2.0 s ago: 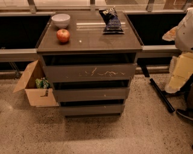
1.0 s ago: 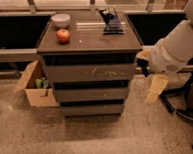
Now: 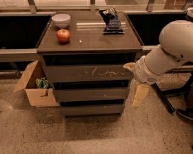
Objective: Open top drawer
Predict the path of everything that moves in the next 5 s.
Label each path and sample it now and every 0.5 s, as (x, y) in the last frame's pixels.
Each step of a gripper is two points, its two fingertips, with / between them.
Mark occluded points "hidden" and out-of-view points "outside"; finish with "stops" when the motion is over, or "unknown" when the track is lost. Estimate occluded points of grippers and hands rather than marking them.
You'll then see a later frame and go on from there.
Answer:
robot gripper: (124, 66)/(134, 107) (122, 64)/(132, 100) (120, 62)/(130, 93) (119, 62)/(129, 92) (119, 61)/(127, 91) (117, 60)/(125, 88) (116, 58)/(124, 86) (114, 62)/(119, 84) (115, 65)/(117, 79) (115, 69)/(117, 75) (115, 69)/(117, 75)

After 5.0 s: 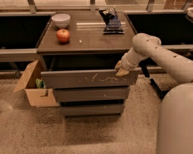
scratched gray drawer: (90, 73) (90, 73) (90, 73) (90, 73) (90, 73) (90, 74) (90, 78) (90, 79) (90, 80) stops
robot gripper: (115, 69)/(117, 75) (115, 67)/(119, 80) (114, 65)/(121, 84) (114, 64)/(122, 88) (114, 66)/(123, 90) (115, 70)/(122, 90) (116, 78)/(119, 83) (117, 81)/(120, 86) (119, 82)/(121, 88) (119, 84)/(121, 90) (119, 85)/(121, 91)

